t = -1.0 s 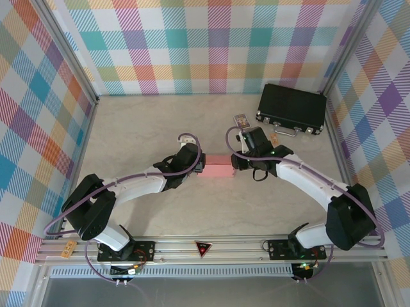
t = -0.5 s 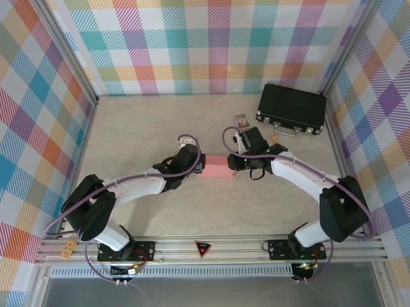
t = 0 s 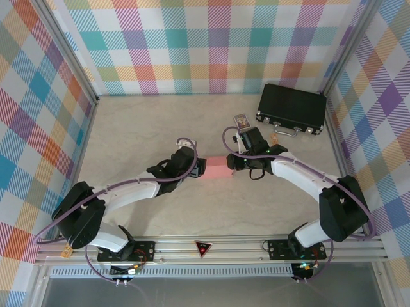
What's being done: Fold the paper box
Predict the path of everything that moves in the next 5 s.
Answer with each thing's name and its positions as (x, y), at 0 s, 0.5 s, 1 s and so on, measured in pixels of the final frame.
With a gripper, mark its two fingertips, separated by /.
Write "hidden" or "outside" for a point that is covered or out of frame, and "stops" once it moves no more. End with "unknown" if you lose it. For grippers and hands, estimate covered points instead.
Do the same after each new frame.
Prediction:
pink paper box: (215, 167) (215, 167) (215, 167) (215, 167) (212, 164) (208, 161) (199, 153) (193, 147) (196, 152) (199, 156) (199, 157)
robot's left gripper: (184, 158)/(201, 160) (200, 146)/(217, 161) (211, 152)/(217, 171) (214, 159)/(216, 171) (206, 152)/(210, 163) (203, 150)/(206, 160) (196, 146)/(199, 155) (186, 139)/(190, 147) (198, 147)/(201, 159) (203, 150)/(212, 170) (138, 140)/(162, 140)
robot's right gripper: (229, 163)/(236, 161) (239, 159)/(248, 158) (246, 163)/(255, 163) (246, 163)/(256, 163) (246, 163)/(256, 163) (246, 164)/(256, 164) (246, 165)/(255, 165) (246, 166)/(256, 166) (246, 167)/(256, 167) (246, 168)/(256, 168) (268, 161)/(279, 162)

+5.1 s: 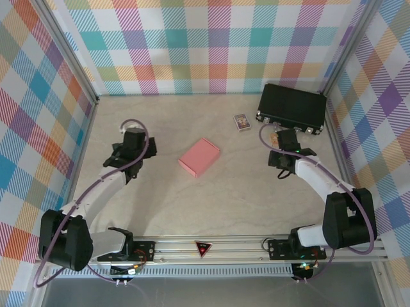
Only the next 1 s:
robot's left gripper: (124, 146)/(148, 142) (119, 158)/(141, 153) (130, 152)/(151, 149)
robot's right gripper: (274, 159)/(287, 162) (286, 156)/(299, 160) (278, 148)/(291, 149)

